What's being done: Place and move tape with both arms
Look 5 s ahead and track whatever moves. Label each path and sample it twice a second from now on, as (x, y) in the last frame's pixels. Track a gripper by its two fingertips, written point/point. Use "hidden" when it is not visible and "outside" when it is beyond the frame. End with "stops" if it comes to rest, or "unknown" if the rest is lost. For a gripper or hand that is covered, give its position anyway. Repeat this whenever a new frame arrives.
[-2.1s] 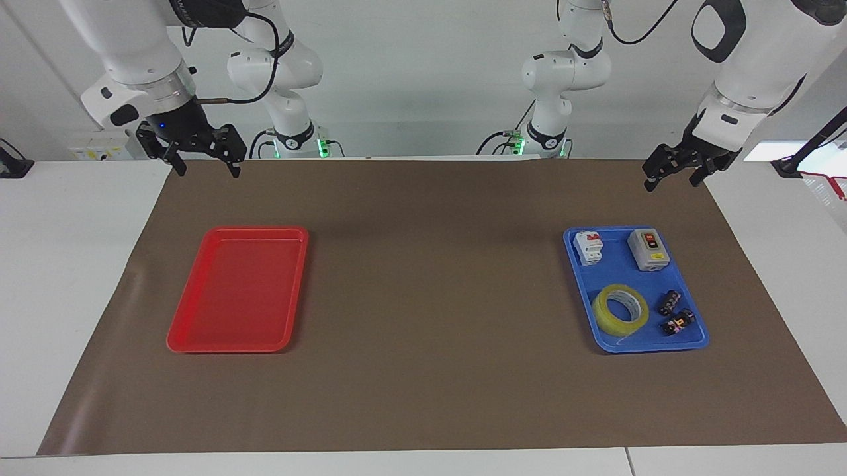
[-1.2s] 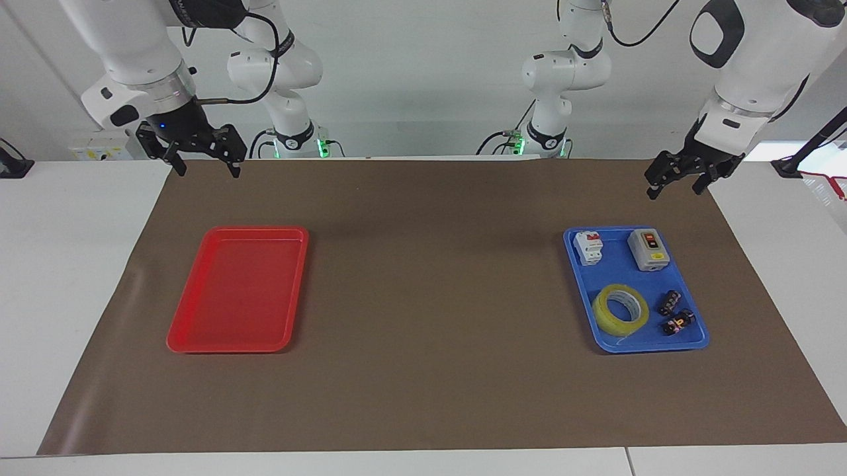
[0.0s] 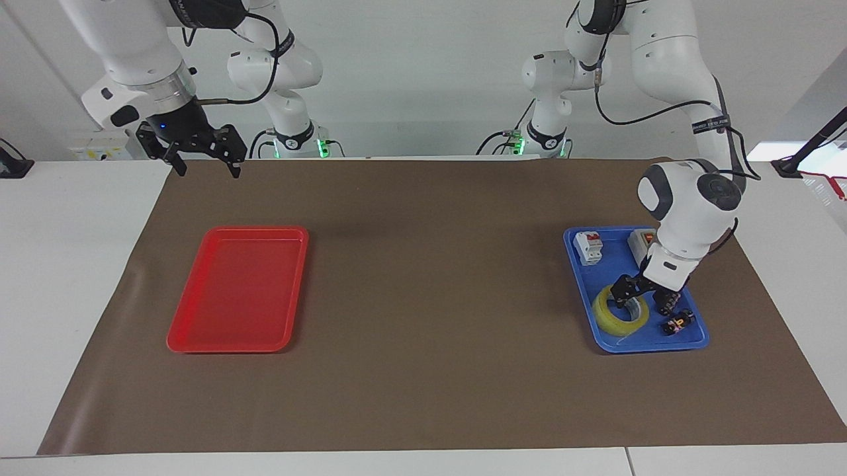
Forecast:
yellow tape roll: (621, 309) (621, 309) (621, 311) (603, 293) (515, 283) (434, 274) stops
robot's left gripper: (624, 304)/(659, 299) (622, 311)/(654, 305) (637, 312)/(645, 311) (624, 293)/(632, 292) (500, 276)/(508, 274) (448, 272)/(456, 270) (442, 274)/(451, 271) (460, 270)/(494, 259) (550, 248)/(588, 237) (628, 217)/(668, 212) (650, 197)/(691, 192)
robot's right gripper: (184, 172)/(235, 174) (184, 172)/(235, 174) (184, 172)/(235, 174) (185, 172)/(235, 174) (184, 172)/(235, 174) (184, 172)/(235, 174) (182, 172)/(232, 174) (182, 177)/(232, 179) (261, 203)/(309, 203) (354, 241)/(397, 241) (391, 270)/(430, 269)

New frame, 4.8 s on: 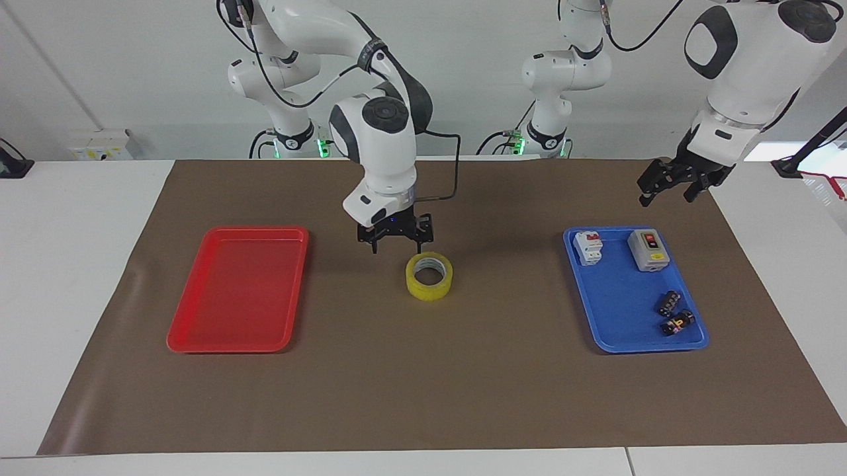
yellow tape roll: (429, 275) (429, 275) (429, 275) (429, 275) (429, 275) (418, 278) (312, 277) (250, 281) stops
robot's right gripper: (378, 252)/(418, 252) (395, 279)/(432, 277) (393, 281)/(428, 276) (396, 286)/(426, 281) (402, 288)/(418, 286) (395, 287)/(403, 287) (284, 283)/(294, 283) (216, 291)/(226, 290) (218, 285)/(227, 284) stops

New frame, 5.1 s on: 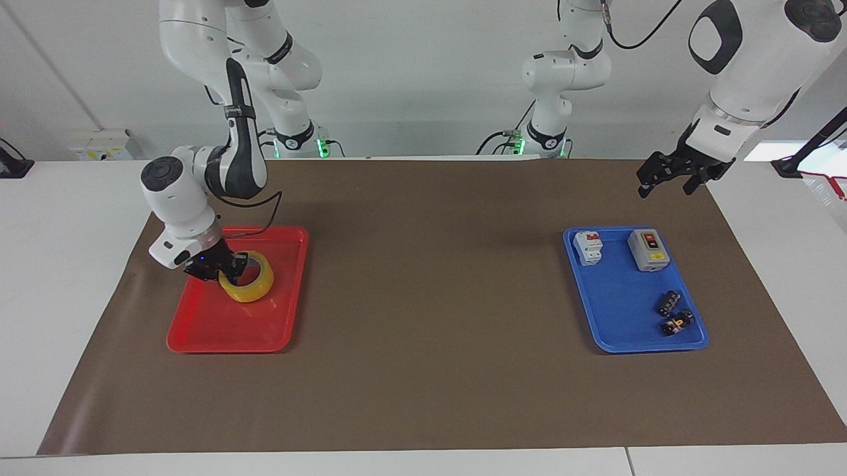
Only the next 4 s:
robot's right gripper: (224, 287)/(233, 285) (221, 289)/(239, 287) (197, 278)/(241, 275) (209, 241)/(256, 244) (185, 177)/(236, 181) (184, 174)/(235, 176) (173, 166)/(226, 166) stops

